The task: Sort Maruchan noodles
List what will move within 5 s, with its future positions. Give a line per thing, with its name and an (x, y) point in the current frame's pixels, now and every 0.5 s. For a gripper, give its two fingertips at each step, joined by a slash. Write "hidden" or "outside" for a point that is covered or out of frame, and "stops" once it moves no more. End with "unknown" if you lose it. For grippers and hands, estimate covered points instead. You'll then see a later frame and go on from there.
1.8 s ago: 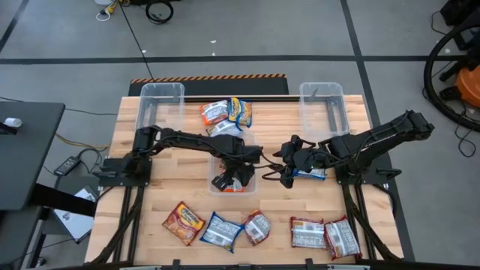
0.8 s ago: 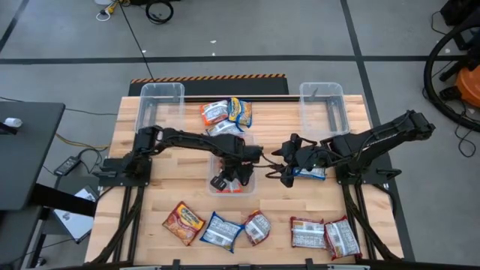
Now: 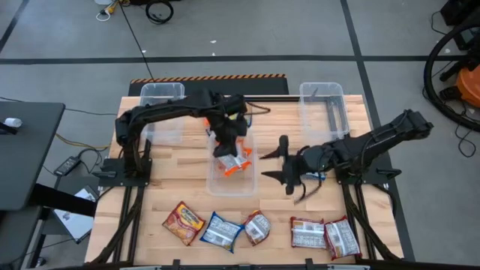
orange noodle packet: (235, 161) (246, 156) (245, 163) (244, 171) (243, 177) (243, 177) (243, 177) (247, 177) (255, 178) (256, 174) (247, 174)
clear plastic bin: (232, 164) (232, 164) (232, 164) (232, 164) (232, 164) (232, 164) (232, 164) (235, 165) (242, 167) stops
robot's left gripper: (236, 155)/(236, 155) (253, 152)/(253, 152) (259, 144)/(259, 145) (236, 147)/(237, 151) (239, 161)/(237, 169) (242, 159)/(239, 167) (245, 160)/(243, 167) (248, 164)/(246, 171) (256, 168)/(254, 173) (246, 168)/(246, 168) (235, 166)/(235, 166)
robot's right gripper: (261, 173)/(259, 159) (258, 162)/(255, 154) (254, 159)/(254, 159) (259, 155)/(259, 154) (273, 152)/(273, 151) (285, 163)/(285, 162) (288, 167)/(288, 166) (287, 167)/(287, 166) (287, 167)/(287, 167) (286, 163)/(286, 162) (283, 155)/(283, 154)

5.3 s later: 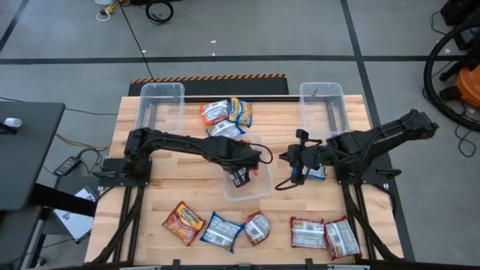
orange noodle packet: (215, 112) (215, 112) (215, 112) (215, 112) (215, 112) (215, 112) (215, 112) (216, 112) (219, 113) (222, 111) (228, 100)
robot's left gripper: (236, 165)/(236, 165) (240, 167)/(241, 169) (242, 170)/(245, 175) (231, 134)/(236, 140) (220, 79)/(227, 81) (213, 79)/(221, 80) (217, 89)/(223, 92) (206, 108)/(210, 114) (204, 115)/(208, 122) (212, 124)/(213, 124) (220, 101)/(221, 101)
robot's right gripper: (279, 158)/(280, 156) (279, 159)/(279, 156) (277, 150)/(277, 147) (277, 143)/(277, 140) (271, 125)/(271, 124) (299, 111)/(299, 111) (304, 113)/(304, 112) (291, 115)/(293, 111) (281, 115)/(284, 108) (281, 107)/(285, 100) (283, 107)/(285, 100)

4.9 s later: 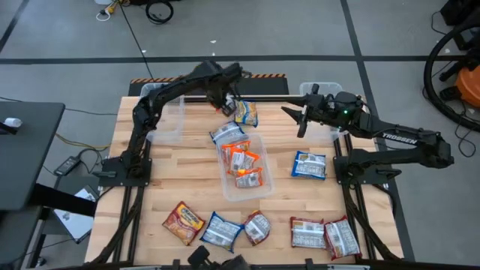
orange noodle packet: (224, 103) (244, 86) (266, 86) (289, 86) (284, 111) (275, 105) (273, 110) (275, 122) (271, 153) (273, 150) (271, 148)
robot's left gripper: (218, 107)/(218, 107) (238, 92)/(239, 92) (267, 68)/(268, 68) (275, 101)/(275, 102) (269, 122)/(269, 122) (256, 113)/(256, 114) (251, 122)/(251, 122) (254, 134)/(254, 134) (251, 154)/(250, 154) (252, 150)/(252, 150) (257, 142)/(250, 146)
robot's right gripper: (281, 107)/(284, 100) (292, 137)/(289, 127) (296, 138)/(297, 127) (315, 118)/(317, 104) (306, 130)/(306, 106) (300, 138)/(296, 106) (306, 138)/(297, 105) (307, 131)/(296, 102) (300, 141)/(290, 109) (287, 158)/(281, 131) (283, 145)/(281, 137)

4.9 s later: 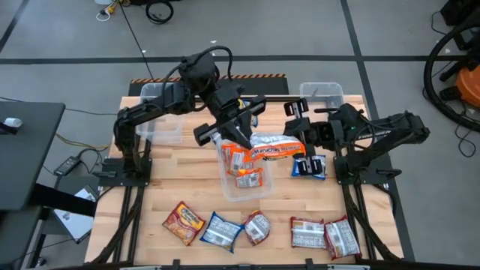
orange noodle packet: (275, 148) (259, 149) (247, 158) (248, 180) (247, 185) stops
robot's left gripper: (255, 144)/(251, 146) (244, 119)/(226, 130) (211, 89)/(206, 100) (190, 123)/(193, 136) (197, 135)/(202, 149) (216, 97)/(225, 109) (233, 78)/(244, 86) (238, 93)/(248, 98) (235, 116)/(245, 118) (234, 121)/(244, 121) (237, 125)/(246, 121)
robot's right gripper: (285, 147)/(282, 137) (273, 140)/(270, 132) (252, 156)/(250, 150) (253, 174)/(253, 169) (245, 189)/(246, 183) (253, 180)/(252, 166) (285, 137)/(285, 120) (299, 137)/(301, 122) (291, 137)/(296, 125) (284, 136)/(290, 125) (282, 137)/(288, 126)

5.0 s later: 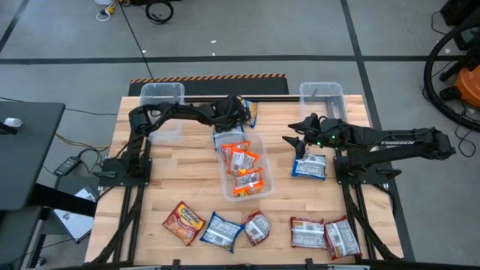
blue and yellow noodle packet: (246, 112) (246, 111) (215, 111) (184, 111) (161, 113) (168, 117) (168, 107) (166, 115) (165, 111) (165, 106) (164, 113)
robot's left gripper: (237, 125)/(246, 121) (239, 121)/(244, 116) (241, 113)/(242, 113) (210, 90)/(210, 90) (159, 103)/(159, 102) (170, 109)/(170, 109) (165, 104)/(165, 103) (167, 104)/(167, 104) (164, 106)/(164, 106) (159, 100)/(159, 100) (165, 113)/(165, 113)
robot's right gripper: (282, 137)/(288, 126) (283, 134)/(289, 123) (282, 134)/(287, 123) (281, 140)/(284, 128) (279, 134)/(284, 121) (274, 140)/(279, 128) stops

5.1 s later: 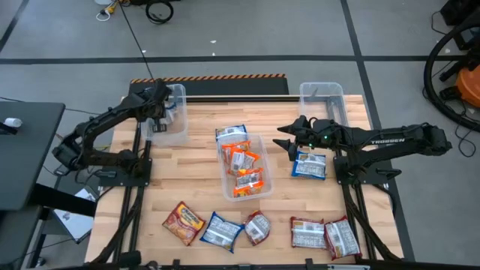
blue and yellow noodle packet: (164, 115) (162, 112) (160, 110) (159, 109) (160, 110) (163, 111) (166, 110) (168, 107) (169, 104) stops
robot's left gripper: (163, 111)/(163, 111) (150, 103)/(150, 102) (153, 100)/(153, 93) (158, 105)/(159, 99) (162, 102)/(162, 102) (168, 103)/(168, 103) (170, 105)/(170, 105) (170, 106)/(170, 106) (167, 97)/(170, 94) (165, 94)/(170, 89) (165, 90)/(170, 85)
robot's right gripper: (273, 140)/(277, 129) (273, 134)/(279, 125) (273, 136)/(278, 127) (273, 137)/(278, 127) (273, 137)/(278, 128) (274, 134)/(279, 125) (275, 129)/(281, 122) (275, 126)/(282, 121) (274, 130)/(281, 124) (273, 134)/(279, 128) (273, 135)/(279, 128)

